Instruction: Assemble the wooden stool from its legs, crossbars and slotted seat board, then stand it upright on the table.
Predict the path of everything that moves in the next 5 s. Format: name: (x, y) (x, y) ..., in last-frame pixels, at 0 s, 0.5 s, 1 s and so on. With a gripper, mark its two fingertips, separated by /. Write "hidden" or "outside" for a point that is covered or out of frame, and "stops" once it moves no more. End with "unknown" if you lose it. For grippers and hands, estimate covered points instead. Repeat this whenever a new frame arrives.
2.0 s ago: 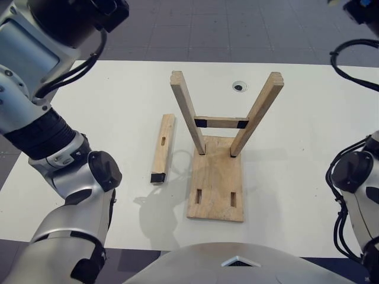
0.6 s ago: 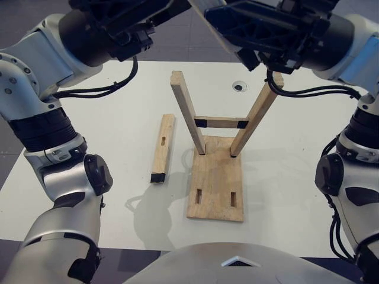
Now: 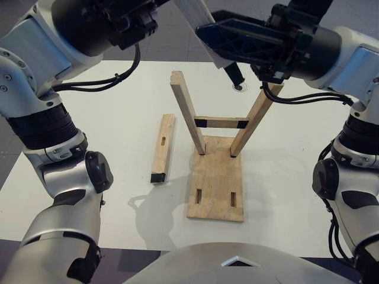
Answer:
slotted wooden seat board: (216, 177) (216, 177) (216, 177) (215, 176) (214, 175) (216, 158) (219, 145) (220, 144) (220, 144) (218, 142) (216, 139)
wooden stool leg: (188, 114) (188, 114) (188, 113) (188, 113) (187, 112) (186, 98) (185, 88) (185, 87) (185, 87) (185, 84) (185, 80)
wooden stool leg: (256, 115) (256, 115) (256, 115) (255, 114) (254, 113) (247, 96) (243, 82) (243, 80) (243, 80) (242, 79) (242, 77)
wooden crossbar with taped ends: (221, 122) (221, 122) (221, 122) (221, 122) (220, 121) (216, 104) (214, 91) (214, 91) (214, 91) (214, 88) (213, 85)
wooden stool leg: (197, 15) (191, 18) (185, 22) (178, 20) (172, 17) (167, 23) (155, 47) (161, 95) (179, 135) (179, 136) (173, 130)
wooden crossbar with taped ends: hidden hidden hidden hidden hidden hidden (212, 47) (216, 88) (222, 133) (219, 134) (212, 129)
left gripper: (192, 0)/(192, 0) (189, 0)/(189, 0) (187, 0)/(184, 0) (177, 0)/(174, 0) (167, 0)/(164, 0) (174, 0)/(169, 0) (193, 55)/(188, 43) (205, 122)/(197, 105) (211, 156)/(201, 139) (208, 155)/(200, 136) (202, 149)/(194, 130)
right gripper: (195, 31)/(211, 14) (195, 34)/(206, 18) (206, 41)/(203, 30) (214, 113)/(213, 97) (222, 186)/(222, 163) (222, 190)/(227, 169) (230, 152)/(239, 136) (245, 127)/(256, 116) (254, 114)/(265, 106) (252, 112)/(262, 102) (250, 111)/(260, 101)

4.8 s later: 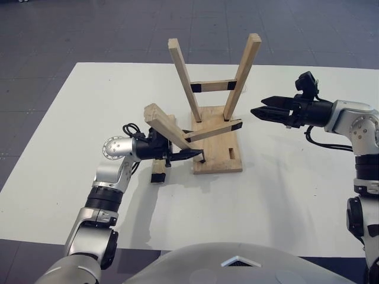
slotted wooden seat board: (216, 139) (215, 138) (214, 139) (213, 141) (213, 142) (211, 139) (208, 136) (207, 134) (208, 140) (210, 143) (212, 142)
wooden stool leg: (185, 81) (185, 79) (178, 83) (174, 86) (173, 88) (171, 84) (169, 81) (170, 79) (177, 82) (183, 83) (180, 84)
wooden stool leg: (242, 78) (243, 76) (235, 75) (230, 75) (228, 76) (227, 75) (224, 73) (224, 71) (233, 78) (241, 83) (237, 80)
wooden crossbar with taped ends: (213, 86) (214, 84) (207, 86) (203, 88) (202, 88) (200, 86) (197, 83) (197, 81) (205, 87) (212, 90) (208, 89)
wooden stool leg: (175, 133) (172, 127) (176, 129) (179, 132) (178, 133) (177, 126) (176, 125) (175, 131) (172, 136) (174, 138) (179, 141)
wooden crossbar with taped ends: (214, 131) (210, 125) (215, 128) (218, 131) (216, 132) (213, 128) (211, 128) (211, 133) (210, 142) (213, 147) (218, 146)
left gripper: (204, 151)/(195, 132) (200, 146)/(192, 127) (205, 148)/(195, 129) (207, 150)/(197, 132) (207, 151)/(196, 133) (203, 145)/(193, 129) (200, 144)/(192, 127) (199, 147)/(195, 131) (196, 155)/(196, 139) (198, 159)/(199, 142) (201, 163)/(200, 146)
right gripper: (250, 111)/(261, 101) (249, 111)/(259, 101) (248, 113)/(259, 103) (247, 114)/(258, 105) (246, 116)/(256, 106) (245, 117)/(256, 108) (250, 76)/(259, 70) (257, 13)/(263, 12) (256, 0)/(262, 0) stops

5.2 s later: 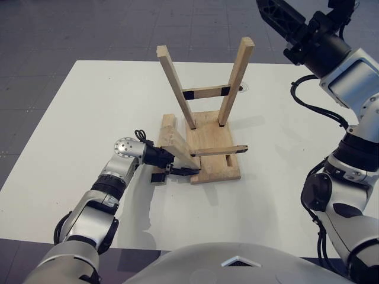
slotted wooden seat board: (212, 146) (212, 144) (212, 144) (212, 144) (212, 144) (212, 144) (212, 144) (212, 144) (212, 140) (213, 135) (213, 130)
wooden stool leg: (177, 88) (178, 85) (178, 85) (178, 85) (178, 85) (178, 85) (178, 85) (178, 85) (177, 82) (176, 79) (176, 76)
wooden stool leg: (236, 82) (236, 80) (236, 80) (236, 80) (236, 80) (236, 80) (236, 80) (236, 82) (233, 77) (231, 73) (228, 69)
wooden crossbar with taped ends: (206, 92) (207, 90) (207, 90) (207, 90) (207, 90) (207, 90) (207, 90) (207, 90) (205, 86) (204, 82) (203, 78)
wooden stool leg: (179, 149) (179, 137) (179, 140) (179, 141) (179, 141) (179, 141) (179, 141) (179, 141) (183, 135) (186, 129) (190, 123)
wooden crossbar with taped ends: (219, 151) (217, 143) (217, 146) (217, 146) (217, 146) (217, 146) (217, 146) (217, 146) (219, 139) (220, 132) (222, 125)
left gripper: (200, 172)/(198, 155) (200, 165)/(200, 135) (194, 145)/(204, 105) (199, 101)/(206, 71) (208, 50)/(206, 35) (216, 0)/(207, 0) (201, 0)/(192, 0) outside outside outside (252, 0)/(243, 0)
right gripper: (256, 0)/(262, 0) (259, 0)/(265, 0) (266, 0)/(272, 0) (265, 38)/(268, 34) (261, 86)/(261, 77) (257, 133)/(253, 120) (245, 202)/(246, 176) (237, 193)/(240, 166) (232, 184)/(236, 158) (228, 176)/(232, 150) (223, 167)/(228, 142)

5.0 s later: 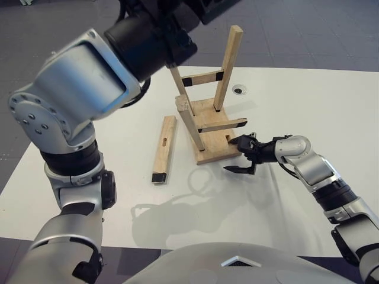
wooden stool leg: (163, 149) (163, 149) (163, 149) (163, 149) (163, 149) (163, 149) (163, 149) (169, 101) (177, 42) (189, 6) (203, 9)
left gripper: (252, 0)/(243, 0) (253, 24)/(245, 25) (255, 49)/(247, 49) outside (179, 140)/(145, 140) (174, 158)/(146, 158) (169, 166)/(151, 165) (178, 112)/(166, 110) (191, 42)/(182, 41) (208, 0)/(201, 0) (220, 0)/(213, 0)
right gripper: (223, 167)/(228, 142) (224, 166)/(229, 142) (224, 165)/(230, 141) (223, 166)/(230, 141) (219, 158)/(232, 133) (219, 156)/(234, 132) outside outside outside outside (228, 0)/(234, 0)

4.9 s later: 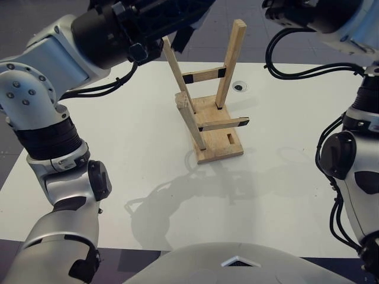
slotted wooden seat board: (214, 129) (214, 129) (214, 129) (214, 129) (214, 129) (215, 129) (215, 134) (215, 148) (214, 157) (213, 156) (212, 153)
wooden stool leg: (177, 73) (177, 73) (177, 73) (177, 73) (177, 73) (177, 73) (176, 78) (185, 88) (192, 93) (191, 92) (189, 90)
wooden stool leg: (230, 65) (230, 65) (230, 65) (230, 65) (230, 65) (230, 65) (231, 69) (244, 85) (254, 97) (253, 96) (250, 93)
wooden crossbar with taped ends: (204, 75) (204, 75) (204, 75) (204, 75) (204, 75) (204, 75) (204, 80) (214, 94) (222, 102) (221, 102) (219, 99)
wooden stool leg: (190, 121) (190, 121) (190, 121) (190, 121) (190, 121) (191, 121) (193, 127) (185, 141) (177, 148) (175, 147) (174, 145)
wooden crossbar with taped ends: (224, 124) (224, 124) (224, 124) (224, 124) (224, 124) (225, 124) (227, 129) (223, 149) (218, 162) (215, 161) (214, 158)
wooden stool leg: (201, 9) (207, 7) (265, 5) (271, 8) (271, 8) (268, 7) (273, 7) (289, 45) (283, 113) (277, 142) (282, 141)
left gripper: (220, 0)/(213, 0) (219, 0)/(210, 0) (166, 57)/(156, 46) (181, 132)/(174, 113) (194, 157)/(187, 136) (206, 151)/(198, 131) (210, 151)/(203, 135) (201, 165)/(198, 151) (195, 176)/(194, 161) (194, 176)/(193, 161) (194, 173)/(193, 159)
right gripper: (228, 0)/(234, 0) (228, 0)/(234, 0) (266, 0)/(272, 0) (266, 2)/(274, 9) (264, 1)/(272, 12) (261, 0)/(268, 10) (266, 0)/(273, 9) (269, 66)/(271, 64) (259, 146)/(258, 134) (250, 166)/(250, 151) (245, 160)/(247, 144)

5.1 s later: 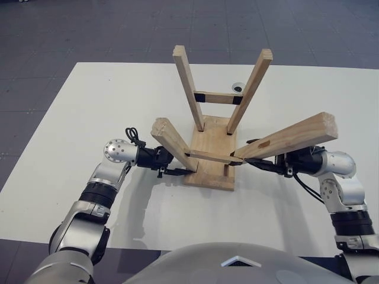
slotted wooden seat board: (211, 152) (211, 153) (210, 151) (209, 151) (209, 150) (209, 150) (208, 150) (208, 149) (208, 148) (207, 146) (207, 144)
wooden stool leg: (189, 89) (191, 89) (186, 89) (183, 90) (181, 90) (180, 90) (181, 90) (182, 89) (183, 88) (184, 85) (185, 83)
wooden stool leg: (249, 92) (251, 93) (245, 92) (243, 90) (240, 88) (239, 88) (240, 89) (241, 89) stops
wooden crossbar with taped ends: (219, 98) (220, 99) (215, 98) (213, 97) (210, 97) (209, 96) (210, 97) (211, 96) (211, 95) (212, 93) (213, 91)
wooden stool leg: (174, 144) (174, 144) (173, 144) (171, 144) (169, 145) (169, 144) (171, 144) (171, 141) (171, 139) (171, 136) (172, 132)
wooden crossbar with taped ends: (214, 157) (213, 157) (213, 156) (211, 155) (209, 154) (209, 153) (211, 152) (210, 151) (209, 149) (208, 146) (207, 143)
wooden stool leg: (283, 141) (272, 159) (265, 156) (263, 153) (260, 149) (259, 147) (259, 145) (258, 144) (257, 143) (255, 142) (252, 140)
left gripper: (194, 172)/(193, 158) (194, 172)/(193, 157) (194, 171)/(192, 157) (194, 171)/(192, 157) (194, 171)/(192, 157) (194, 170)/(192, 156) (195, 169)/(194, 151) (194, 154)/(193, 129) (164, 39)/(157, 25) (185, 59)/(176, 48) (221, 119)/(210, 108)
right gripper: (244, 159)/(246, 142) (238, 173)/(240, 156) (233, 171)/(236, 154) (233, 170)/(235, 153) (232, 169)/(234, 151) (232, 167)/(234, 150) (232, 166)/(234, 149) (231, 165)/(233, 148) (230, 164)/(233, 147) (228, 162)/(232, 146) (226, 160)/(231, 144)

